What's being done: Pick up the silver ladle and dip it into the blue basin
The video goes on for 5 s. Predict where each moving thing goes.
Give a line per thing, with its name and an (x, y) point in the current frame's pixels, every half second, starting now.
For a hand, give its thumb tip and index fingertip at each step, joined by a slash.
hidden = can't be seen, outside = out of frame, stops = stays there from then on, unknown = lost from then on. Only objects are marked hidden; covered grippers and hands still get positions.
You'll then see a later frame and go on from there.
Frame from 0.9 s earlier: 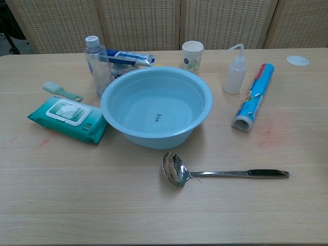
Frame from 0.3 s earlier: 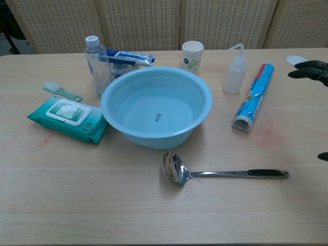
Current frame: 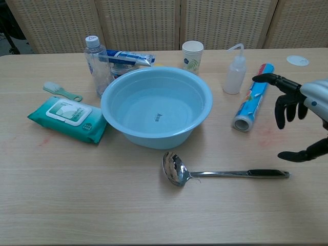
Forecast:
silver ladle: (219, 173) (219, 173) (219, 173) (219, 173) (219, 173) (219, 172) (219, 173) (220, 171) (232, 155) (236, 117) (215, 61)
right robot hand: (278, 155)/(253, 79) (269, 167)/(251, 123) (258, 178)/(245, 148) (253, 182)/(245, 158) (251, 180)/(246, 162) (250, 176)/(246, 166) (247, 175)/(244, 168) (251, 170)/(247, 163) (269, 153)/(264, 145) (280, 108)/(275, 100) (262, 46)/(258, 40)

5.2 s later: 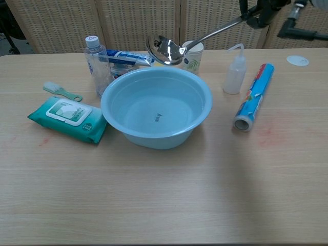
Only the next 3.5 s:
silver ladle: (200, 38) (195, 39) (196, 56) (194, 65) (193, 71) (192, 78) (189, 89) (190, 99)
right robot hand: (248, 22)/(244, 16) (235, 21)/(232, 14) (226, 36)/(222, 29) (215, 50)/(210, 45) (209, 60)/(204, 55) (204, 71)/(199, 66) (205, 82)/(200, 77) (213, 84)/(208, 78)

